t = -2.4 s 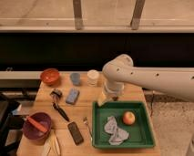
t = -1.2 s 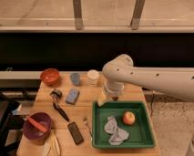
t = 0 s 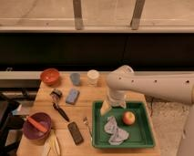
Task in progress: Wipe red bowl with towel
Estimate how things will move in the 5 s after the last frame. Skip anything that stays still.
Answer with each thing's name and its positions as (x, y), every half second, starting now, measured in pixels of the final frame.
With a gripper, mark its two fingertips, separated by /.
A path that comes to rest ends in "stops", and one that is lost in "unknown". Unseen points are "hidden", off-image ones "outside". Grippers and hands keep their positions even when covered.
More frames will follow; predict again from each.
grey-blue towel: (116, 131) (116, 131) (116, 131) (116, 134) (117, 129) (117, 110) (101, 93) (97, 89) (96, 89) (80, 83) (62, 80)
robot's right gripper: (105, 113)/(125, 106) (105, 120)/(124, 115) (101, 128)/(120, 123) (106, 131)/(117, 128) (114, 125)/(115, 124) (116, 102)/(117, 101) (101, 84)/(102, 84) (96, 81)/(97, 81) (95, 81)/(96, 80) (78, 77)/(79, 76) (60, 73)/(61, 72)

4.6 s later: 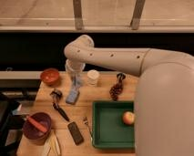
grey-blue towel: (76, 82) (58, 80) (55, 79) (53, 77) (50, 75) (52, 75) (53, 75) (53, 75) (53, 75) (50, 76) (52, 77)
robot's right gripper: (74, 76)/(76, 76) (56, 72)/(57, 71) (52, 71)/(53, 71) (52, 70)/(53, 69) (45, 68)/(46, 67) (50, 67)/(51, 67) (53, 67)/(54, 66) (55, 68)/(56, 68) (54, 68)/(55, 68) (51, 69)/(52, 69) (50, 72)/(51, 72)

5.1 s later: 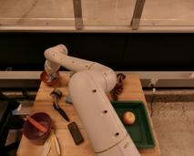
grey-blue towel: (52, 77) (53, 76) (49, 76) (52, 76) (54, 76) (51, 75) (46, 75) (48, 76) (51, 76) (50, 76) (48, 76)
robot's right gripper: (52, 72)/(53, 72) (55, 69)/(56, 69) (49, 68)/(50, 68) (53, 71)/(54, 71) (56, 69)/(57, 69) (55, 68)/(55, 68) (46, 68)/(47, 68) (43, 70)/(44, 69) (50, 72)/(51, 72) (51, 70)/(52, 70) (50, 70)/(51, 70)

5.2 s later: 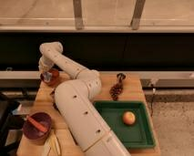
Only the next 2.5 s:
robot's right gripper: (45, 71)/(46, 71) (41, 73)/(42, 73) (46, 74)/(47, 74) (47, 71)/(48, 71) (47, 71)/(48, 71) (42, 73)/(43, 72)

